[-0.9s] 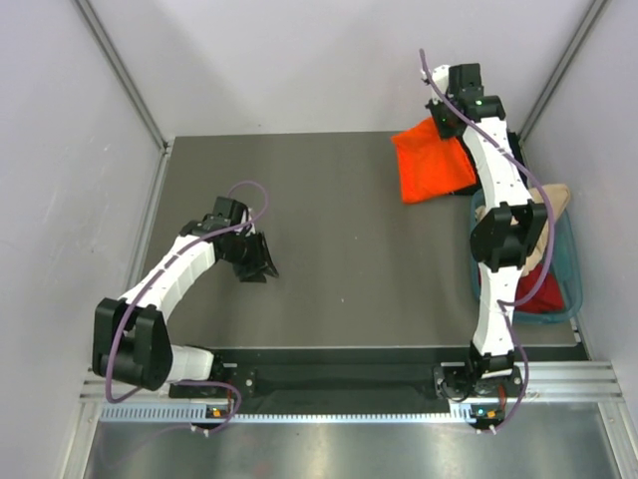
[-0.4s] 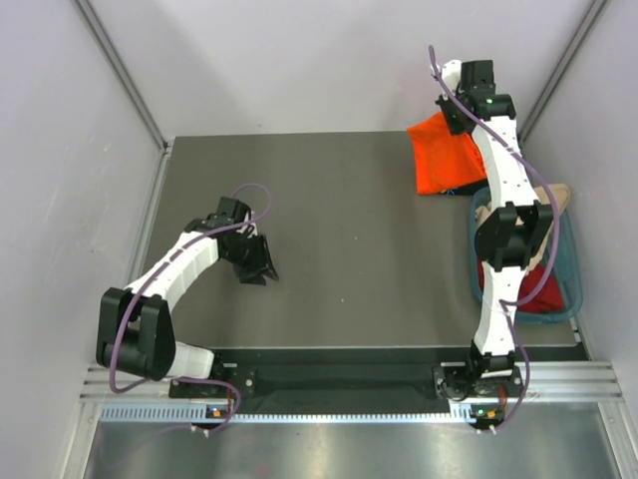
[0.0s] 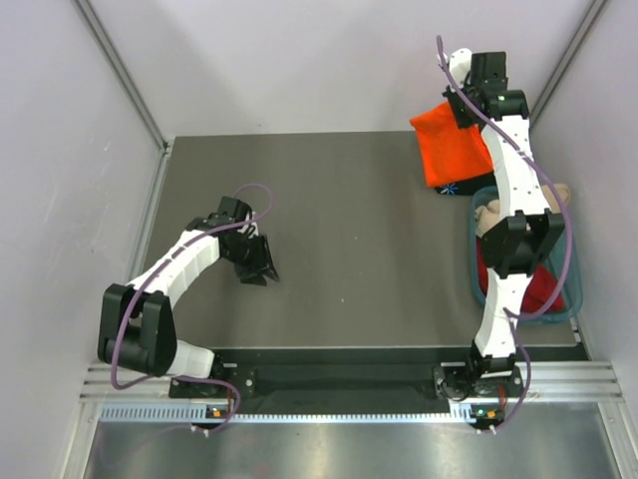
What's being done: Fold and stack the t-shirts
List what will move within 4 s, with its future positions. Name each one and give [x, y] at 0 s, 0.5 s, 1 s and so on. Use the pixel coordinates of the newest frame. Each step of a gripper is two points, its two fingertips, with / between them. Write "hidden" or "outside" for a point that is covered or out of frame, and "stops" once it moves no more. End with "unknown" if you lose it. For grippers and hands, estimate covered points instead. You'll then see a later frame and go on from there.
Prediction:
orange folded t-shirt: [456, 144] [457, 151] [462, 149] [467, 148] [470, 153] [472, 156] stops
robot's left gripper: [267, 283]/[278, 279] [267, 280]/[278, 276] [268, 279]/[279, 275] [270, 280]/[282, 275] [273, 277]/[284, 273] [274, 277]/[285, 272] [275, 276]/[286, 271] [273, 270]/[285, 265] [280, 256]/[293, 250]
robot's right gripper: [462, 118]/[462, 118] [463, 125]/[464, 125] [472, 129]/[473, 129] [485, 124]/[485, 124] [488, 131]/[489, 131] [492, 130]/[492, 130] [494, 145]/[498, 145] [505, 125]/[535, 125] [481, 136]/[516, 142]

